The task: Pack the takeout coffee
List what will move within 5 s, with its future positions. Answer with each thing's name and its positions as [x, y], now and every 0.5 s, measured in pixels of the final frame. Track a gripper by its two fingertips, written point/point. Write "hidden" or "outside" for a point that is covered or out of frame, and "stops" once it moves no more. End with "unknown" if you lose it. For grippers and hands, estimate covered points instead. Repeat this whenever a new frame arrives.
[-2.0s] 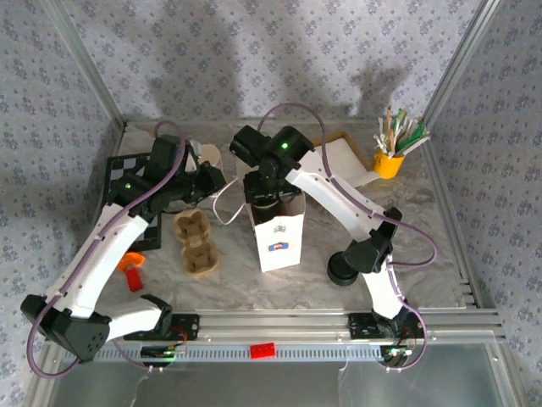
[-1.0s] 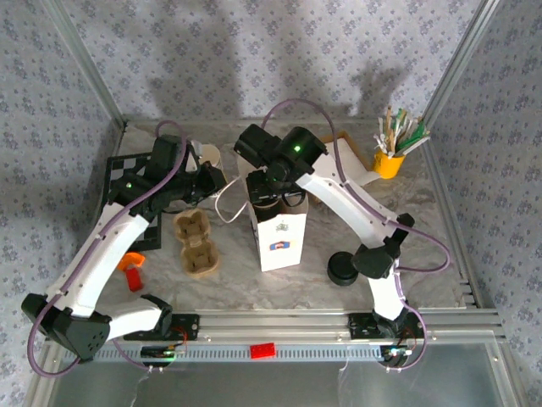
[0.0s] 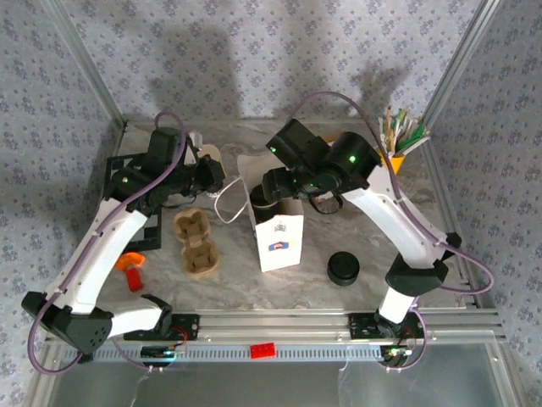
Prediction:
white wrapped straw: [395, 142] hidden [395, 142] [395, 142] [394, 142] [392, 141] [379, 147] [345, 165] [312, 183] [291, 193] hidden
robot's left gripper: [219, 175]/[221, 173] [217, 161]/[222, 159] [206, 151]/[213, 150] [201, 148]/[210, 146] [199, 147]/[208, 145] [199, 147]/[208, 146] [191, 155]/[200, 153] [188, 169]/[196, 167] [186, 172]/[194, 169] [186, 172]/[195, 169] [194, 168]/[202, 165]
robot's right gripper: [273, 189]/[300, 184] [316, 161]/[343, 163] [388, 159]/[405, 169] [386, 154]/[398, 161] [391, 155]/[393, 156] [400, 142]/[400, 143] [399, 130]/[400, 131] [346, 129]/[346, 129] [320, 172]/[320, 172] [294, 187]/[302, 186] [351, 160]/[369, 167]

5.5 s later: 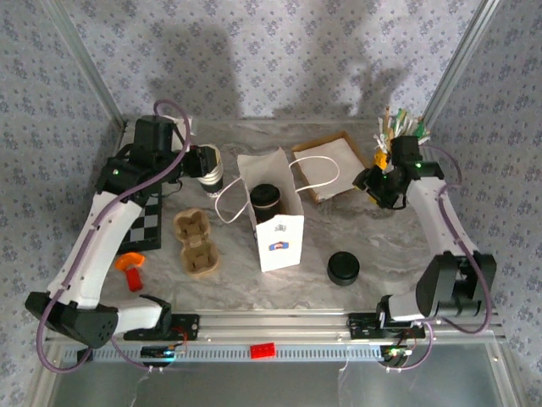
white paper napkin: [334, 168] [333, 168] [332, 166] [331, 165] [330, 166] [330, 166] [330, 167] [330, 166] [332, 165] [352, 167] [373, 170]
robot's left gripper: [201, 157]/[212, 156] [199, 156]/[212, 157] [199, 156]/[212, 157] [199, 156]/[213, 156] [197, 155]/[212, 155] [197, 155]/[212, 155] [197, 155]/[212, 155] [197, 155]/[212, 155] [194, 149]/[210, 150] [223, 151]/[241, 160] [297, 154]/[315, 177]
robot's right gripper: [357, 186]/[369, 197] [344, 184]/[353, 192] [341, 182]/[346, 187] [342, 182]/[348, 187] [339, 179]/[345, 183] [343, 183]/[352, 190] [342, 188]/[348, 192] [343, 187]/[345, 188] [346, 172]/[346, 172] [367, 153]/[367, 153] [386, 149]/[386, 149]

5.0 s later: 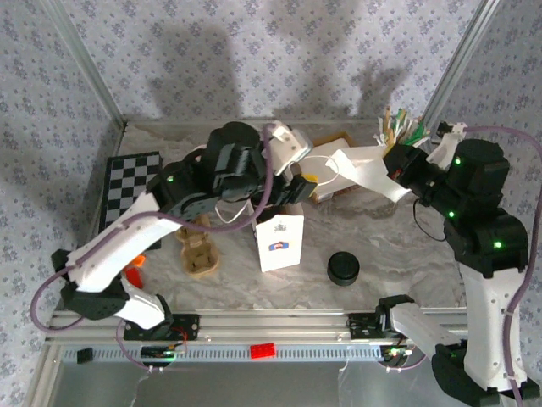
white paper napkin: [373, 170] [365, 165] [355, 161] [337, 154] [318, 148] [303, 147] [293, 155] [282, 159] [280, 155] [280, 146] [270, 150]
robot's left gripper: [297, 154]/[314, 177] [329, 142]/[344, 167] [334, 150]/[337, 155] [334, 155]/[335, 157] [315, 133]/[315, 133] [279, 119]/[279, 119] [271, 127]/[271, 128] [276, 133]/[276, 133] [270, 126]/[272, 128] [194, 121]/[220, 129] [210, 174]/[230, 168]
robot's right gripper: [386, 149]/[386, 149] [385, 141]/[385, 141] [378, 137]/[378, 137] [379, 132]/[379, 132] [367, 146]/[369, 148] [343, 160]/[355, 158] [301, 173]/[322, 144] [281, 169]/[295, 132] [285, 151]/[285, 150] [296, 146]/[297, 146] [274, 150]/[274, 150]

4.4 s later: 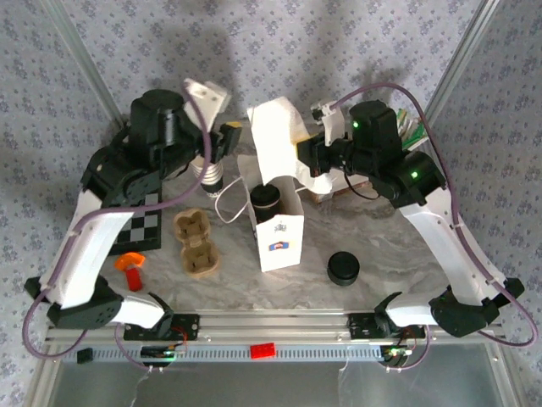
white paper napkin: [282, 145] [272, 149] [263, 153] [269, 159] [266, 163] [263, 171] [268, 209] stops
robot's left gripper: [212, 112]/[235, 125] [206, 169]/[228, 164] [221, 177]/[238, 170] [223, 183]/[238, 177] [223, 184]/[237, 178] [226, 183]/[236, 179] [228, 183]/[236, 179] [230, 180]/[237, 177] [232, 181]/[238, 178] [231, 181]/[239, 177] [221, 164]/[238, 159]
robot's right gripper: [296, 146]/[296, 145] [276, 147]/[277, 147] [267, 157]/[267, 156] [273, 163]/[274, 163] [279, 170]/[279, 169] [261, 175]/[270, 171] [258, 162]/[268, 159] [266, 181]/[269, 179] [261, 209]/[262, 209] [260, 205]/[262, 204] [325, 144]/[345, 149]

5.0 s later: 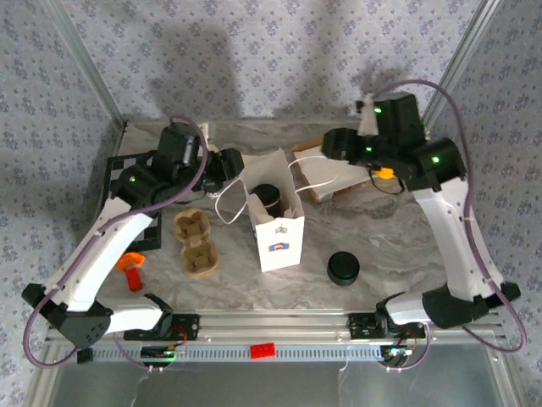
white paper napkin: [332, 166] [332, 166] [332, 166] [334, 165] [350, 164] [369, 157] [365, 140] [363, 126] [353, 123] [336, 128] [300, 143]
robot's left gripper: [221, 164]/[238, 160] [204, 151]/[226, 153] [198, 153]/[220, 157] [197, 153]/[219, 157] [206, 150]/[228, 156] [273, 158]/[294, 178] [306, 151]/[325, 174] [307, 131]/[326, 153] [302, 133]/[315, 150] [305, 133]/[305, 133] [279, 113]/[280, 113]
robot's right gripper: [323, 145]/[343, 148] [348, 181]/[366, 194] [343, 181]/[352, 188] [348, 180]/[349, 181] [364, 142]/[364, 143] [381, 132]/[381, 133] [370, 116]/[370, 116] [373, 97]/[373, 97] [362, 91]/[362, 91] [358, 100]/[358, 101] [329, 165]/[336, 164]

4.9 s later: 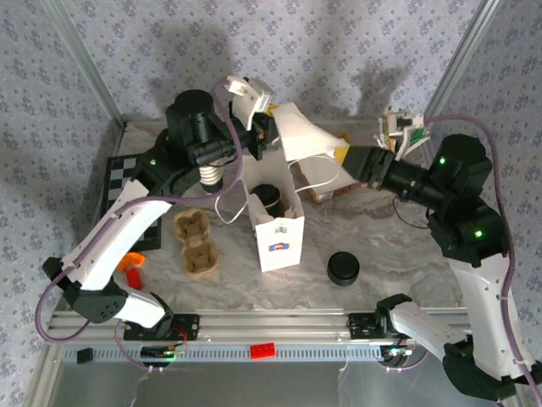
white paper napkin: [307, 141] [273, 152] [274, 153] [275, 161] [278, 164] [275, 161] [263, 162] [261, 172] [264, 175] [269, 183] [272, 198]
robot's left gripper: [286, 113]/[286, 114] [269, 127]/[269, 127] [267, 134]/[267, 135] [275, 147]/[276, 147] [275, 147]/[276, 148] [210, 127]/[232, 138] [209, 172]/[227, 168] [214, 174]/[230, 168] [221, 176]/[235, 171] stops
robot's right gripper: [336, 151]/[342, 152] [297, 179]/[315, 163] [278, 178]/[300, 142] [271, 166]/[290, 126] [277, 152]/[279, 146] [284, 148]/[284, 148] [265, 154]/[266, 154] [261, 175]/[266, 174] [271, 173]/[281, 169] [267, 188]/[279, 179] [264, 167]/[278, 157]

